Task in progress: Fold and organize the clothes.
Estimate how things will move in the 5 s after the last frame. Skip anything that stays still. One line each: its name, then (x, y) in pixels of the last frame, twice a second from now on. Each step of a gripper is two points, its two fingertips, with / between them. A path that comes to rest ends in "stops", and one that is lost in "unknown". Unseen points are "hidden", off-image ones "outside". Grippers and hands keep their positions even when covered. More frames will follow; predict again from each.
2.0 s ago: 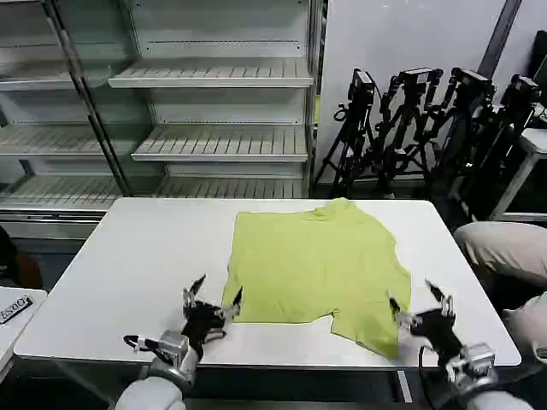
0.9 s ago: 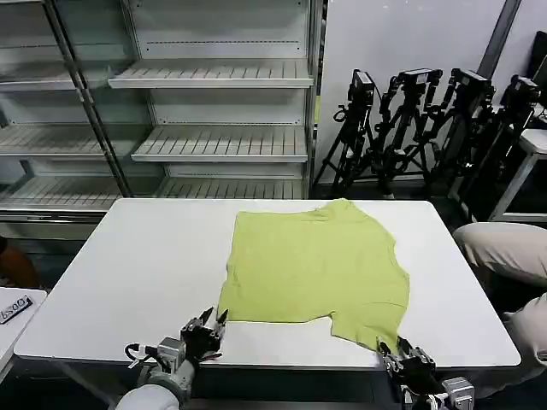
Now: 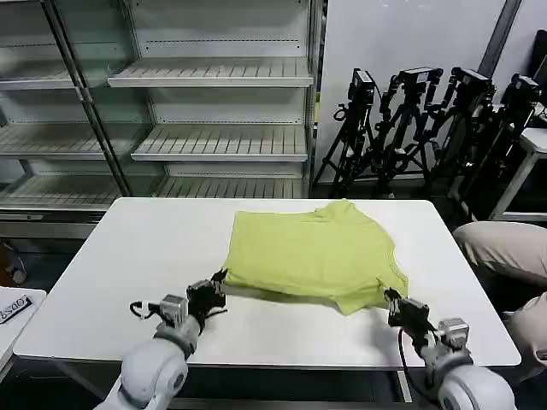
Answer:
lime green t-shirt: (316, 255) (311, 249) (311, 249) (310, 251) (310, 253) (297, 268) (284, 283) stops
robot's left gripper: (225, 265)/(226, 265) (217, 249)/(244, 252) (214, 249)/(241, 253) (228, 268)/(229, 268) (228, 276)/(228, 276) (187, 305)/(216, 312) (170, 300)/(202, 309) (176, 252)/(205, 260) (184, 235)/(209, 239) (198, 243)/(199, 243) (202, 243)/(202, 243)
robot's right gripper: (376, 266)/(376, 266) (351, 249)/(378, 243) (360, 250)/(387, 245) (384, 274)/(384, 274) (385, 283)/(385, 283) (381, 302)/(381, 302) (366, 303)/(396, 295) (342, 241)/(369, 235) (319, 210)/(343, 208) (319, 216)/(319, 216) (316, 218)/(316, 218)

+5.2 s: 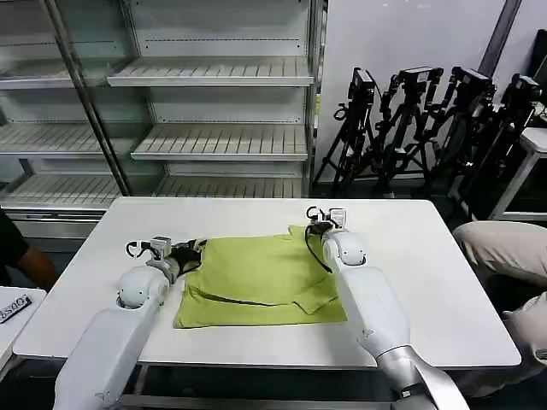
lime green t-shirt: (279, 280) (277, 283) (275, 285) (275, 289) (277, 292) (277, 292) (268, 292) (244, 291) (221, 290) (227, 290) (244, 291)
robot's left gripper: (201, 242)/(202, 242) (202, 238)/(202, 238) (193, 250)/(194, 250) (190, 264)/(190, 264) (176, 269)/(204, 274) (186, 278)/(209, 279) (198, 288)/(198, 288) (195, 289)/(195, 289) (127, 267)/(127, 267) (193, 259)/(193, 259) (234, 256)/(263, 269)
robot's right gripper: (316, 216)/(316, 216) (324, 213)/(324, 213) (330, 231)/(330, 231) (336, 250)/(336, 250) (326, 262)/(353, 257) (334, 263)/(362, 257) (344, 262)/(373, 256) (345, 262)/(374, 256) (350, 261)/(379, 254) (356, 261)/(385, 255) (363, 259)/(393, 252)

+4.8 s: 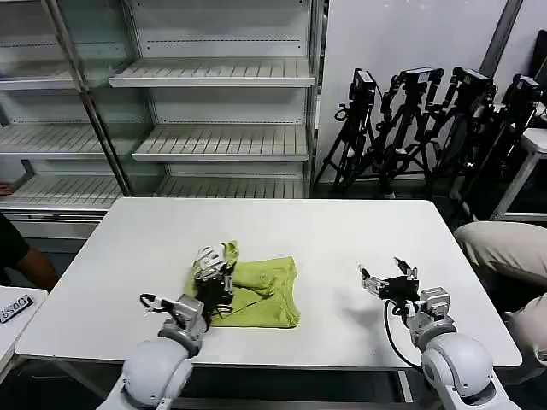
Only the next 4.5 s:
lime green t-shirt: (243, 290) (246, 294) (246, 294) (246, 294) (195, 285) (144, 277) (135, 274) (206, 288) (240, 290) (240, 290)
robot's left gripper: (234, 263)/(234, 263) (252, 251)/(281, 263) (205, 257)/(235, 263) (207, 283)/(207, 283) (207, 288)/(208, 288) (137, 262)/(137, 262) (131, 248)/(132, 249) (233, 273)/(263, 285) (262, 250)/(293, 252) (196, 228)/(227, 233)
robot's right gripper: (360, 260)/(390, 253) (364, 260)/(394, 253) (363, 260)/(393, 253) (366, 259)/(396, 252) (366, 260)/(396, 253) (365, 257)/(394, 250) (366, 259)/(396, 251) (369, 248)/(399, 240) (371, 232)/(402, 225) (365, 228)/(395, 222)

